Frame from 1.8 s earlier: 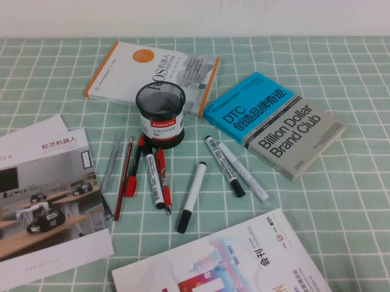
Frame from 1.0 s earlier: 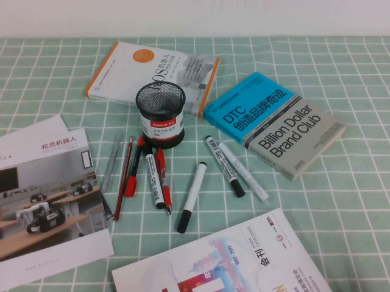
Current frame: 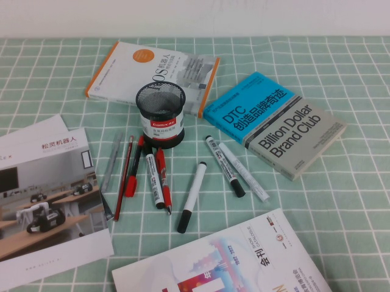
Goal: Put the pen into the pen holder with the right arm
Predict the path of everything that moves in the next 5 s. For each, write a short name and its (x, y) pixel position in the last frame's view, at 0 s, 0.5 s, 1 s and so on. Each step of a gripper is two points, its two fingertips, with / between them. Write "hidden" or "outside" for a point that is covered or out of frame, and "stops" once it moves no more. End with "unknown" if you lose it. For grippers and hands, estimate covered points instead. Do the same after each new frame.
white marker pen: (244, 172) (244, 172) (244, 172) (244, 172) (244, 172) (244, 172) (244, 172) (249, 171) (259, 129) (222, 85) (168, 67)
robot's right gripper: outside outside outside (304, 169)/(304, 169) (237, 154)/(247, 150) (236, 168)/(248, 163) (235, 170)/(246, 165) (240, 171)/(246, 168) (254, 119)/(261, 116) (214, 58)/(222, 55) (159, 58)/(166, 55)

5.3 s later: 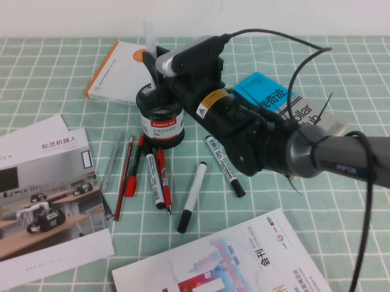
white marker pen: (152, 65) (152, 85) hidden (171, 99) stops
robot's right gripper: (148, 57)/(155, 53) (147, 78)/(155, 74) (144, 83)/(161, 75) (200, 56)/(201, 56) (329, 169)/(329, 169) (389, 225)/(389, 225) outside outside outside stops

